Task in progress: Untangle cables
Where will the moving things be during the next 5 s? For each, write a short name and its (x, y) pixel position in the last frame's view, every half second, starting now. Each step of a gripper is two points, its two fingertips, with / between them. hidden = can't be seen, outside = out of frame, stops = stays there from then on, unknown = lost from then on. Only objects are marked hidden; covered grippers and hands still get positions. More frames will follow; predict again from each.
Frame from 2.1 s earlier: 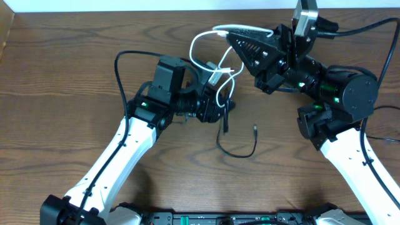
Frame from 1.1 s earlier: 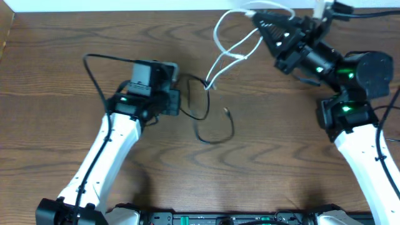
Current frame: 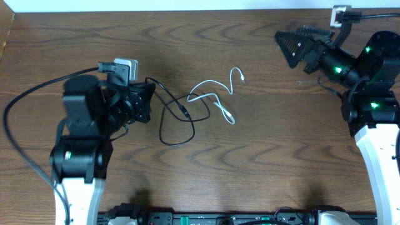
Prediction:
white cable: (220, 96) (232, 97) (229, 109) (226, 115) (226, 115) (226, 112) (226, 111) (226, 111) (251, 99) (252, 111) (251, 111)
black USB cable: (177, 114) (191, 122) (168, 140) (169, 141) (166, 125) (153, 100) (150, 94) (209, 100) (278, 72) (284, 74) (288, 70)
robot's left gripper: (153, 83)/(154, 83) (163, 66)/(164, 67) (160, 89)/(161, 92) (163, 91)/(164, 93) (157, 35)/(158, 36) (136, 24)/(136, 25) (137, 28)/(138, 29) (131, 24)/(145, 39) (137, 45)/(149, 52) (157, 83)/(168, 86) (190, 120)/(204, 134)
robot's right gripper: (277, 36)/(295, 33) (249, 74)/(272, 66) (229, 91)/(253, 87) (205, 104)/(229, 110) (184, 112)/(188, 90) (156, 152)/(156, 124) (152, 131)/(152, 131) (176, 87)/(176, 87) (260, 24)/(260, 24) (272, 12)/(272, 12) outside

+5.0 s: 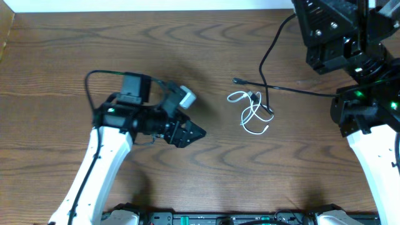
white cable: (251, 111) (252, 111) (253, 111) (241, 108) (178, 92) (146, 105) (150, 110) (155, 112) (157, 112) stops
black USB cable: (288, 70) (288, 69) (288, 68) (290, 68) (294, 69) (341, 66) (379, 74) (385, 92) (385, 113) (386, 130) (378, 148)
robot's left gripper: (190, 120)/(204, 134) (229, 104)/(239, 125) (252, 122)/(258, 146) (235, 102)/(235, 103) (165, 68)/(166, 68) (146, 84)/(147, 84) (158, 95)/(159, 95) (172, 100)/(173, 100) (175, 104)/(176, 104) stops
robot's right gripper: outside outside outside outside outside outside outside outside outside outside (398, 125)/(386, 157)

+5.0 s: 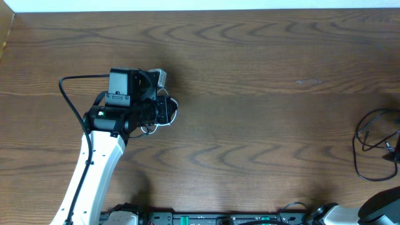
white cable: (159, 112) (159, 113) (159, 113) (159, 113) (159, 113) (159, 113) (159, 113) (159, 113) (159, 113) (162, 115) (174, 123)
robot's left gripper: (175, 105)/(175, 106) (174, 107)/(175, 107) (174, 107)/(175, 107) (174, 107)/(175, 107) (174, 107)/(175, 107) (174, 107)/(175, 107) (174, 108)/(175, 108) (174, 110)/(175, 110) (174, 110)/(175, 110) (174, 110)/(175, 110) (170, 98)/(182, 100)
robot's right gripper: (398, 125)/(386, 157) outside/(397, 163) (393, 135)/(383, 164) (347, 146)/(347, 146) (332, 177)/(332, 177) (350, 180)/(350, 180) (366, 154)/(366, 154) (383, 122)/(387, 128) outside (375, 95)/(388, 120) (278, 76)/(294, 76)

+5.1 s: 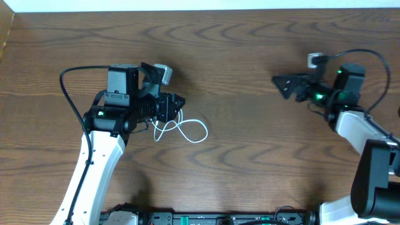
white cable: (176, 124) (176, 124) (176, 124) (177, 121) (212, 100) (361, 58) hidden hidden hidden (394, 139) (394, 139)
robot's left gripper: (172, 97)/(184, 101) (150, 65)/(164, 66) (167, 77)/(177, 80) (168, 80)/(178, 83) (168, 80)/(177, 83) (169, 84)/(178, 86) (166, 94)/(176, 96) stops
robot's right gripper: (271, 79)/(286, 76) (225, 120)/(234, 114) (187, 143)/(200, 125) (186, 132)/(186, 132) (216, 86)/(216, 86) (377, 53)/(377, 53) outside outside outside outside (359, 98)/(359, 100)

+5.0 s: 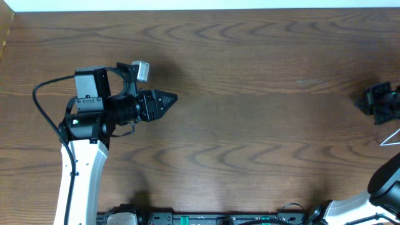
white cable: (394, 139) hidden hidden hidden (391, 136) hidden (397, 118) (392, 109) stops
robot's left gripper: (166, 95)/(176, 97) (166, 95)/(176, 97) (166, 96)/(176, 97) (166, 98)/(176, 99) (167, 98)/(176, 99) (167, 98)/(176, 99) (167, 98)/(176, 99) (166, 98)/(176, 99) (167, 100)/(176, 100) (164, 95)/(171, 95) (147, 93)/(156, 93)
robot's right gripper: (357, 103)/(357, 104) (387, 151)/(387, 151) (394, 148)/(394, 148) (399, 137)/(399, 137) outside outside outside outside outside (319, 53)/(320, 46) (270, 66)/(265, 52)

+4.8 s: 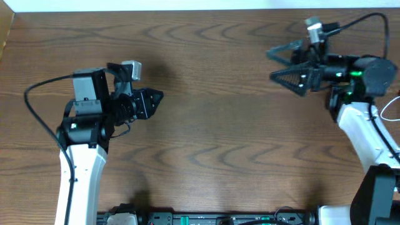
robot's left gripper: (154, 93)/(162, 93) (139, 103)/(149, 104) (113, 125)/(125, 124) (110, 127)/(121, 126) (108, 127)/(120, 126) (108, 126)/(120, 125) (107, 126)/(120, 125) (107, 126)/(121, 125) (107, 126)/(122, 125) (116, 130)/(126, 130) (109, 179)/(129, 178)
robot's right gripper: (272, 76)/(267, 56) (274, 29)/(273, 39) (282, 91)/(307, 103) (326, 106)/(368, 111) (356, 148)/outside (378, 178)/outside (333, 126)/(386, 123) (305, 119)/(342, 117) (297, 126)/(331, 125) stops

